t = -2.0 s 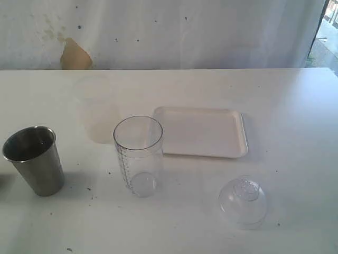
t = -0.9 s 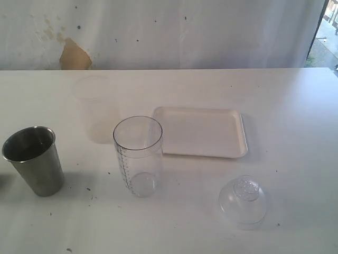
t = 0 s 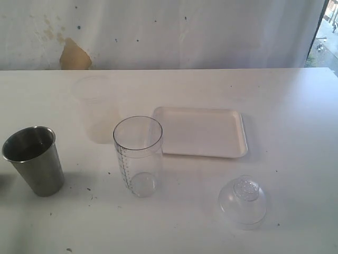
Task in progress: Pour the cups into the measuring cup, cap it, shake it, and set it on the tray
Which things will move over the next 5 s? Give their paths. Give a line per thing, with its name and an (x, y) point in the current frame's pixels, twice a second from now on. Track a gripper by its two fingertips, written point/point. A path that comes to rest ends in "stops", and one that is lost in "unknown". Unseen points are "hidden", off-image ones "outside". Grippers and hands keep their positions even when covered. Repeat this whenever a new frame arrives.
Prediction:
wooden cup: hidden hidden hidden hidden hidden hidden hidden (21, 37) (74, 53) (127, 69) (129, 72)
gold coins and brown pieces: hidden hidden hidden hidden hidden hidden hidden (17, 29) (73, 49) (129, 69) (132, 75)
robot's left gripper: outside outside outside/(6, 188) outside/(17, 179) outside/(17, 175) outside/(13, 177) outside (17, 51)/(55, 61) (114, 62)/(142, 85) (127, 59)/(148, 92) (130, 57)/(144, 94)

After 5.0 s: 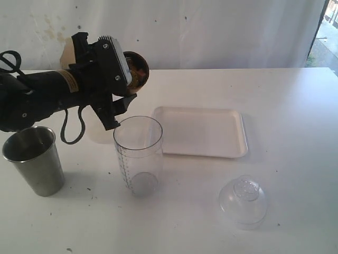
wooden cup: (129, 72) (124, 61) (127, 87) (128, 89) (130, 90) (132, 91) (133, 92) (131, 94) (132, 97) (133, 93) (135, 92)
gold coins and brown pieces: (132, 75) (127, 63) (130, 92) (131, 98) (135, 127) (139, 156) (142, 179) stops
robot's left gripper: (130, 57)/(144, 94) (124, 45)/(139, 85) (132, 64)/(136, 105) (141, 59)/(133, 98) (146, 63)/(133, 98) (151, 65)/(134, 96) (157, 63)/(137, 89) (158, 67)/(134, 87) (162, 71)/(136, 87) (159, 29)/(158, 72) (162, 62)/(138, 80)

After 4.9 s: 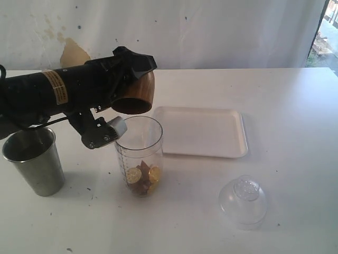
wooden cup: (134, 91) (139, 98) (145, 106) (138, 96) (133, 89) hidden hidden hidden (37, 104) (27, 112) (26, 113)
robot's left gripper: (162, 62)/(138, 80) (169, 76)/(145, 95) (175, 79)/(151, 97) (174, 61)/(150, 82) (148, 41)/(139, 79) outside outside outside (30, 98)/(56, 104) (34, 102)/(60, 109) (26, 82)/(53, 91)

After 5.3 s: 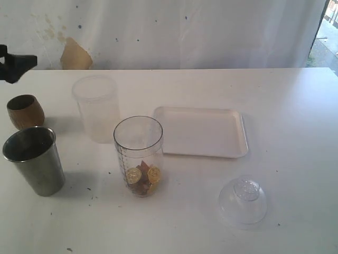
robot's left gripper: (16, 49)/(43, 59) outside/(4, 34) (2, 68)/(24, 87) (7, 103)/(36, 122) (6, 134)/(41, 154) (24, 158)/(56, 179) (37, 168)/(65, 190) (51, 156)/(76, 179) (55, 153)/(78, 176) stops

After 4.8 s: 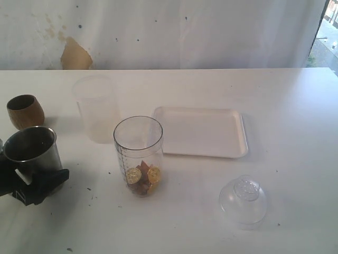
steel cup: (35, 160) (36, 160) (37, 159) (37, 159) (36, 157) (35, 156) (38, 140) (56, 82) (111, 71) (122, 81) (125, 72)
robot's left gripper: (54, 153)/(77, 174) (53, 148)/(76, 169) (51, 144)/(75, 165) (51, 145)/(75, 164) (52, 145)/(71, 160) (54, 147)/(71, 162) (56, 133)/(75, 148) (71, 72)/(93, 91) (127, 67)/(146, 91) (135, 71)/(151, 104) (141, 52)/(155, 91)

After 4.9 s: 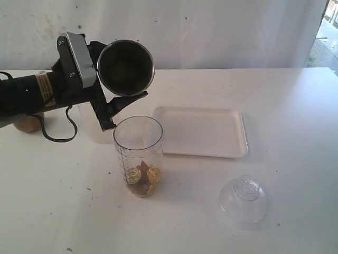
steel cup: (125, 71) (127, 74) (128, 78) (128, 76) (128, 77) (128, 77) (126, 73) (116, 56) (83, 35) (32, 84) (26, 120)
gold coins and brown pieces: (143, 179) (143, 179) (143, 179) (143, 178) (143, 176) (143, 173) stops
robot's left gripper: (140, 52)/(155, 91) (141, 52)/(154, 92) (143, 51)/(153, 93) (141, 47)/(151, 88) (141, 45)/(150, 86) (142, 44)/(149, 85) (142, 43)/(149, 84) (133, 46)/(154, 73) (103, 26)/(127, 39) (22, 77)/(51, 85) (40, 117)/(67, 126)

